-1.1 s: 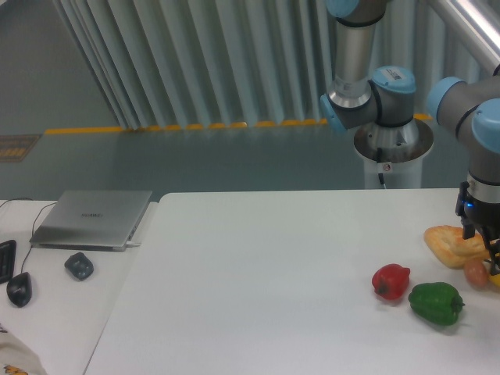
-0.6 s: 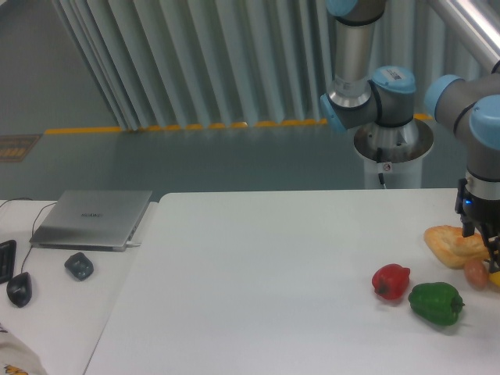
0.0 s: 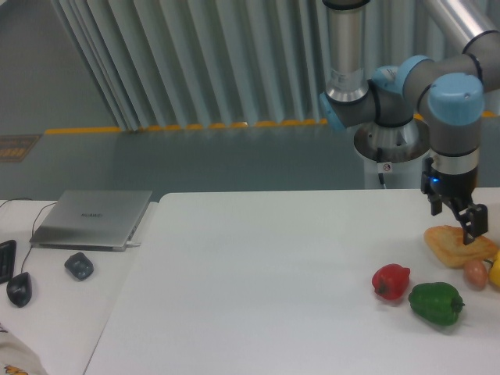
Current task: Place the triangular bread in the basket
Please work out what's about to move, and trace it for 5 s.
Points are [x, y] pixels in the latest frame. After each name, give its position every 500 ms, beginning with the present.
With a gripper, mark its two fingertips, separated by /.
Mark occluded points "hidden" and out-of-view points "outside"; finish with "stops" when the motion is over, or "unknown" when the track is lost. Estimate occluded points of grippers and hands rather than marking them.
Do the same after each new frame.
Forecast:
gripper: [466, 240]/[435, 214] [461, 229]/[437, 200] [458, 239]/[437, 208] [459, 242]/[439, 210] [461, 247]/[441, 215] [463, 251]/[443, 219] [462, 240]/[458, 232] [465, 235]/[465, 235] [470, 250]/[452, 217] [468, 250]/[451, 218] [462, 235]/[462, 235]

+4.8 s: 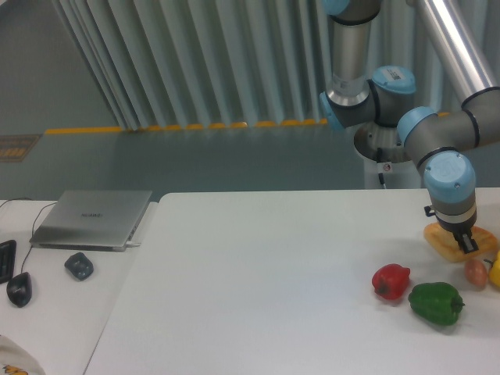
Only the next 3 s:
triangular golden bread: [459, 242] [463, 240] [458, 238] [498, 220] hidden hidden hidden
gripper: [463, 241]/[457, 230] [463, 235]/[463, 235] [456, 232]/[456, 232] outside outside outside outside

